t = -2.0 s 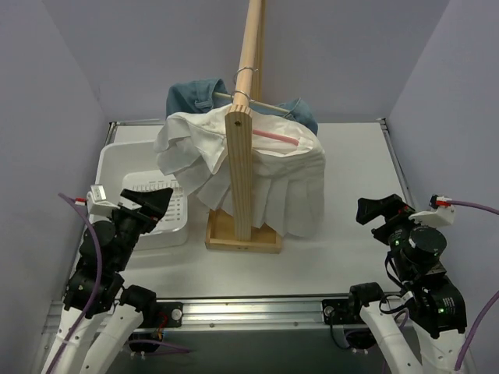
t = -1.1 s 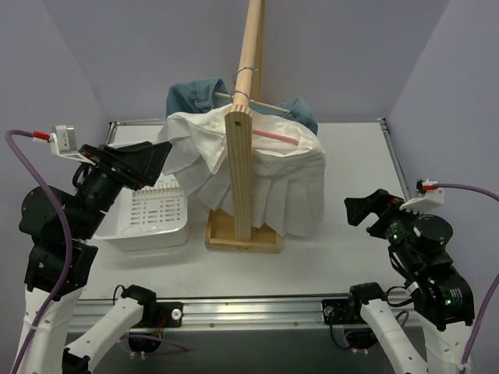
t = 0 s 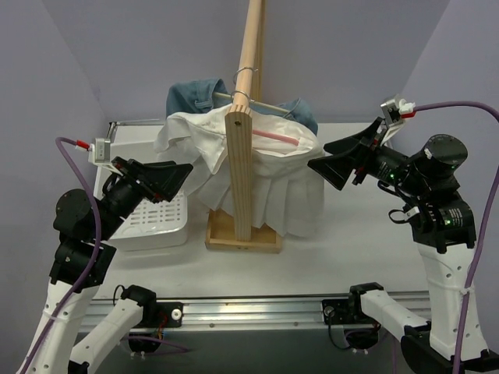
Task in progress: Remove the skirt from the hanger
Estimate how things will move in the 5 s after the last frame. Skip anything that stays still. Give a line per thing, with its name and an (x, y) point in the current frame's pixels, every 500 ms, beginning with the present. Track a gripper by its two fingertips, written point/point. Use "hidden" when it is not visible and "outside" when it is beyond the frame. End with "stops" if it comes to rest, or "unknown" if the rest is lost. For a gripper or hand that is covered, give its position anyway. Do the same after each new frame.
white pleated skirt: (244, 168) (241, 166) (232, 159) (228, 155) (246, 165) (239, 173) (231, 177) (229, 176) stops
pink plastic hanger: (242, 134) (240, 133) (235, 129) (231, 121) (227, 136) (219, 153) (211, 159) (208, 159) (206, 158) stops
robot's left gripper: (176, 160)/(192, 162) (178, 159)/(193, 162) (179, 160)/(195, 162) (179, 160)/(195, 163) (178, 157)/(195, 160) (175, 125)/(193, 126) (185, 124)/(205, 121) (184, 123)/(203, 126) (180, 115)/(193, 120) (184, 114)/(195, 118) (181, 110)/(199, 116)
robot's right gripper: (310, 157)/(323, 144) (304, 152)/(308, 146) (298, 147)/(298, 146) (294, 137)/(294, 137) (284, 126)/(284, 126) (272, 141)/(273, 141) (264, 144)/(264, 143) (263, 144)/(263, 144) stops

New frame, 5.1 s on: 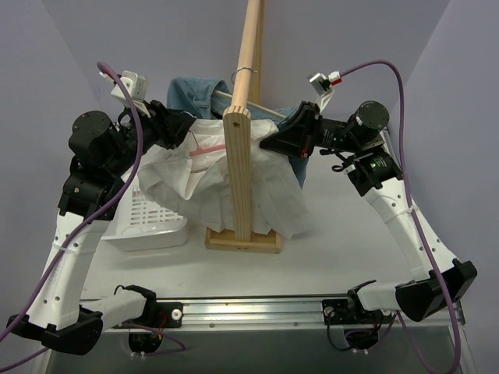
robot's left gripper: (185, 110)/(195, 114) (185, 112)/(185, 112) (186, 112)/(186, 112) (188, 113)/(188, 113) (180, 106)/(201, 115) (180, 105)/(195, 111) (179, 107)/(198, 114) (196, 109)/(196, 109) (201, 113)/(201, 113) stops
robot's right gripper: (260, 143)/(260, 142) (258, 147)/(259, 144) (258, 149)/(260, 146) (257, 146)/(257, 146) (255, 146)/(255, 145) (256, 145)/(256, 144) (256, 145)/(256, 144) (257, 145)/(257, 145) (259, 157)/(261, 151) (272, 150)/(278, 144) (276, 170)/(283, 164)

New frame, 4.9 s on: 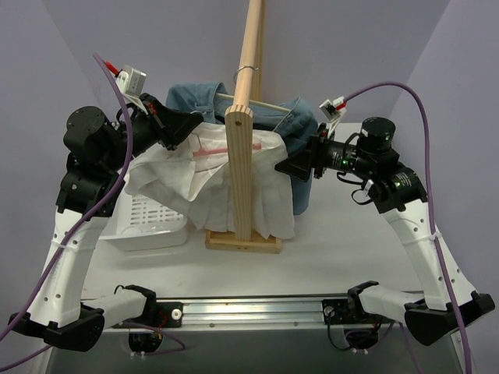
white pleated skirt: (218, 178) (219, 178) (219, 178) (222, 179) (231, 183) (226, 188) (221, 192) (221, 192) (219, 193) (217, 194) (218, 199)
pink plastic hanger: (205, 159) (206, 159) (206, 159) (208, 160) (215, 159) (214, 159) (213, 159) (212, 159) (211, 159) (209, 162) (220, 166)
robot's left gripper: (202, 115)/(202, 115) (204, 115)/(204, 115) (204, 115)/(204, 115) (204, 116)/(204, 116) (202, 119)/(202, 119) (202, 118)/(202, 118) (199, 120)/(199, 120) (198, 119)/(199, 119) (200, 120)/(200, 120) (195, 115)/(207, 121) (168, 116)/(194, 125)
robot's right gripper: (276, 163)/(282, 157) (278, 178)/(281, 175) (280, 181)/(282, 179) (287, 177)/(287, 177) (307, 176)/(307, 176) (291, 180)/(299, 179) (291, 162)/(299, 157) (286, 162)/(291, 155) (274, 148)/(276, 146) (262, 154)/(262, 154) (266, 147)/(266, 147)

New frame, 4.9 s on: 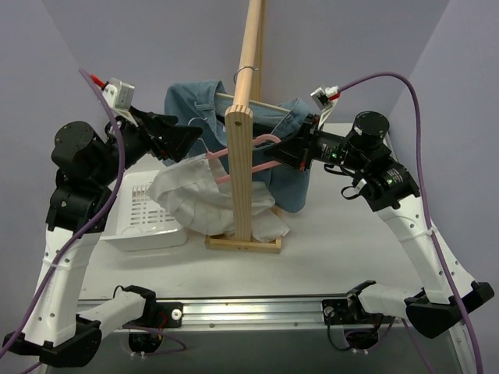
white pleated skirt: (218, 199) (221, 200) (224, 200) (227, 198) (230, 196) (221, 195) (204, 193) (188, 192) (161, 179) (161, 163) (141, 143)
pink plastic hanger: (218, 166) (238, 168) (247, 163) (248, 157) (249, 154) (257, 158) (256, 171) (229, 169) (203, 165) (209, 178) (216, 177)
blue denim jacket: (238, 143) (242, 139) (244, 139) (242, 139) (244, 139) (249, 139) (245, 143) (239, 142) (236, 137) (240, 141) (243, 140)
robot's left gripper: (178, 116)/(202, 126) (153, 144)/(182, 146) (179, 169)/(203, 177) (191, 197)/(214, 203) (196, 199)/(198, 199) (186, 181)/(186, 181) (179, 165)/(179, 165) (169, 152)/(169, 152) (160, 130)/(160, 130) (138, 112)/(138, 112) (99, 85)/(99, 85)
robot's right gripper: (265, 148)/(265, 148) (280, 138)/(280, 138) (291, 124)/(291, 124) (290, 114)/(290, 114) (291, 114)/(291, 114) (307, 126)/(307, 126) (307, 145)/(307, 145) (284, 157)/(284, 157) (259, 162)/(259, 162) (261, 173)/(261, 173) (267, 177)/(267, 177)

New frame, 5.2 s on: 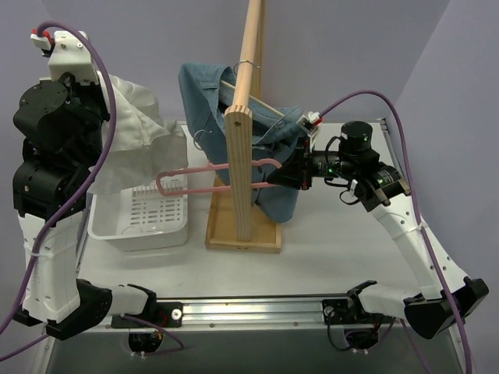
white pleated skirt: (134, 136) (133, 160) (156, 193) (152, 199) stops
pink plastic hanger: (218, 177) (220, 181) (225, 184) (230, 186) (234, 185) (238, 181) (238, 181) (238, 181) (239, 187) (235, 186) (232, 187)
blue denim jacket: (244, 140) (233, 139) (239, 141) stops
robot's left gripper: (87, 82)/(87, 82) (122, 116)/(122, 116) (163, 161)/(163, 161) (151, 181)/(155, 178) (139, 186)/(150, 173) (119, 172)/(135, 154) (152, 144)/(168, 134) (187, 147)/(201, 154) (203, 144)/(208, 151) (209, 146)/(214, 151) (211, 143)/(216, 147)
robot's right gripper: (267, 178)/(267, 178) (266, 181)/(266, 181) (271, 185)/(271, 185) (274, 186)/(274, 186) (282, 184)/(282, 184) (284, 182)/(284, 182) (284, 182)/(284, 182) (284, 181)/(284, 181) (283, 188)/(283, 188) (278, 186)/(278, 186) (275, 186)/(275, 186)

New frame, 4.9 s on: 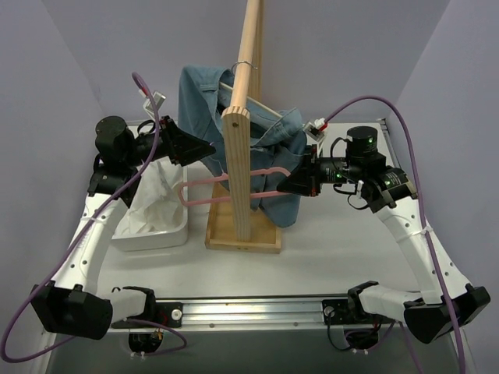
pink plastic hanger: (233, 187) (231, 188) (230, 188) (231, 185) (227, 174) (222, 159) (238, 161) (262, 164) (258, 144) (257, 134) (265, 138)
robot's left gripper: (210, 143)/(215, 147) (218, 147)/(219, 147) (218, 144)/(218, 150) (185, 135)/(199, 143) (169, 141)/(189, 141) (164, 143)/(185, 138) (168, 148)/(188, 142) (173, 145)/(191, 138) (179, 148)/(195, 142) (183, 148)/(198, 142) (185, 148)/(199, 142)
robot's right gripper: (276, 186)/(276, 186) (274, 186)/(274, 186) (274, 186)/(274, 186) (276, 185)/(276, 185) (276, 173)/(276, 173) (273, 155)/(273, 155) (282, 138)/(282, 138) (287, 129)/(287, 129) (287, 109)/(287, 109) (295, 93)/(295, 93) (310, 99)/(310, 99)

